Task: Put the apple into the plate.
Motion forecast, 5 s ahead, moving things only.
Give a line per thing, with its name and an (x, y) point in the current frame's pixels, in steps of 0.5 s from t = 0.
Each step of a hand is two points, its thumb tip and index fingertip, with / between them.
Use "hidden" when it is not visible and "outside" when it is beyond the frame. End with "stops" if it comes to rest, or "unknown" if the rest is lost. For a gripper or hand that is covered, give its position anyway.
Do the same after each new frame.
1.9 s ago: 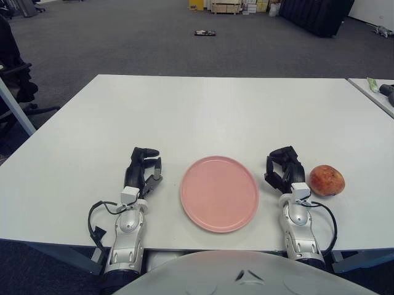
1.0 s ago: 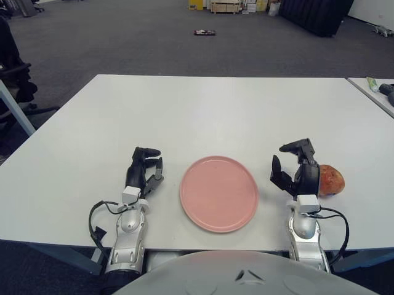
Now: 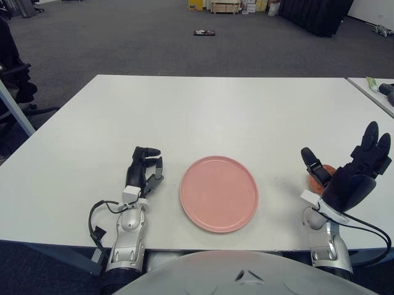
red apple: (326, 180) (326, 180) (326, 180) (326, 180) (326, 180) (326, 180) (326, 180) (326, 180) (327, 180) (331, 179) (338, 178)
right robot hand: (303, 148)/(374, 122) (307, 155)/(378, 132) (310, 162)/(382, 141) (312, 168)/(382, 150) (307, 175)/(369, 153) (302, 179)/(356, 155) (297, 182)/(344, 156) (295, 180)/(339, 154) (303, 174)/(350, 153) (314, 174)/(361, 158) (320, 181)/(364, 165)

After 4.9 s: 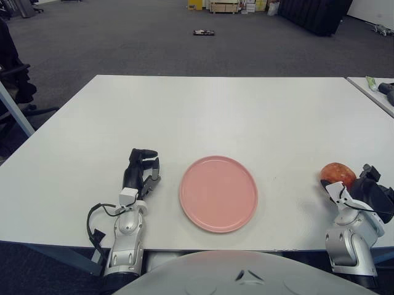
red apple: (338, 178) (336, 176) (333, 172) (329, 167) (325, 163) (320, 161) (315, 159) (312, 158) (315, 159) (314, 156) (314, 153)
right robot hand: (321, 180)/(366, 165) (317, 183)/(359, 165) (317, 181)/(354, 162) (318, 179)/(349, 159) (317, 177)/(344, 156) (312, 177)/(337, 151) (308, 178)/(330, 147) (304, 178)/(325, 141) (304, 175)/(326, 134) (301, 168)/(322, 125) (296, 160)/(315, 115)

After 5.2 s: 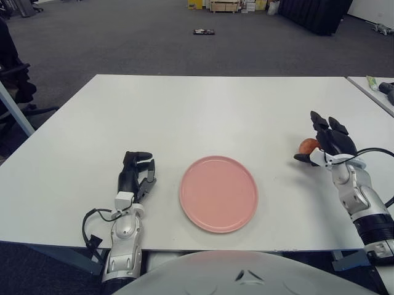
red apple: (314, 152) (313, 154) (315, 153) (318, 153) (321, 153) (324, 153) (326, 154) (327, 154) (329, 156) (332, 157) (331, 159)
right robot hand: (294, 156)/(311, 111) (288, 158)/(300, 113) (289, 157)/(302, 116) (291, 156)/(303, 119) (295, 154)/(309, 121) (299, 154)/(314, 123) (300, 154)/(318, 125) (302, 150)/(313, 136) (307, 153)/(315, 140) (311, 156)/(317, 144) (312, 157)/(316, 146)

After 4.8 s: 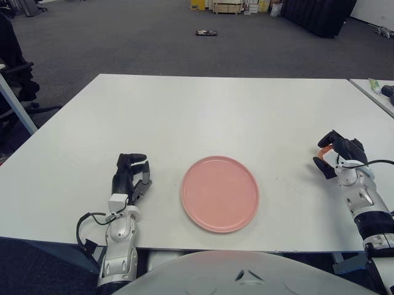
red apple: (333, 159) (327, 159) (319, 158) (314, 155) (318, 149) (323, 147) (323, 147) (320, 149) (317, 150) stops
right robot hand: (313, 158)/(318, 146) (309, 157)/(313, 146) (306, 154)/(310, 144) (304, 145)/(308, 136) (297, 139)/(302, 128) (291, 138)/(295, 126) (293, 142)/(303, 122) (300, 150)/(321, 118) (306, 156)/(333, 117) (309, 160)/(336, 122) (310, 163)/(337, 127)

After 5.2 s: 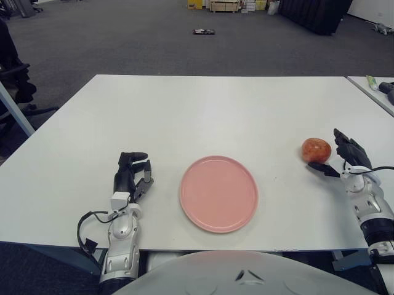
red apple: (316, 151) (316, 150) (315, 149) (315, 150) (315, 150) (315, 150) (315, 149) (316, 148) (312, 145) (305, 142) (294, 138)
right robot hand: (308, 163)/(334, 128) (301, 160)/(324, 123) (297, 154)/(317, 117) (295, 148)/(314, 109) (293, 145)/(312, 105) (295, 146)/(313, 110) (299, 154)/(319, 121) (301, 157)/(322, 125) (298, 155)/(318, 124) (295, 154)/(313, 126) (295, 153)/(308, 136)

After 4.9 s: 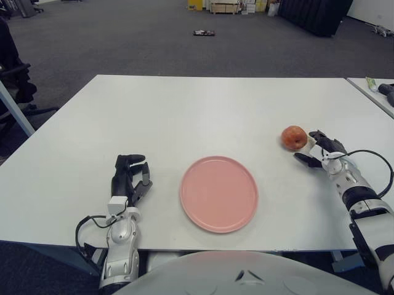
red apple: (294, 138) (293, 138) (289, 137) (286, 136) (283, 131) (290, 127) (292, 122) (294, 118) (294, 116) (293, 118) (291, 122)
right robot hand: (294, 154)/(309, 134) (295, 150)/(305, 144) (293, 148)/(299, 146) (291, 146)/(297, 143) (284, 144)/(295, 125) (281, 147)/(299, 116) (278, 144)/(294, 111) (274, 140)/(290, 107) (273, 135)/(290, 102) (276, 125)/(297, 94) (281, 117)/(305, 87)

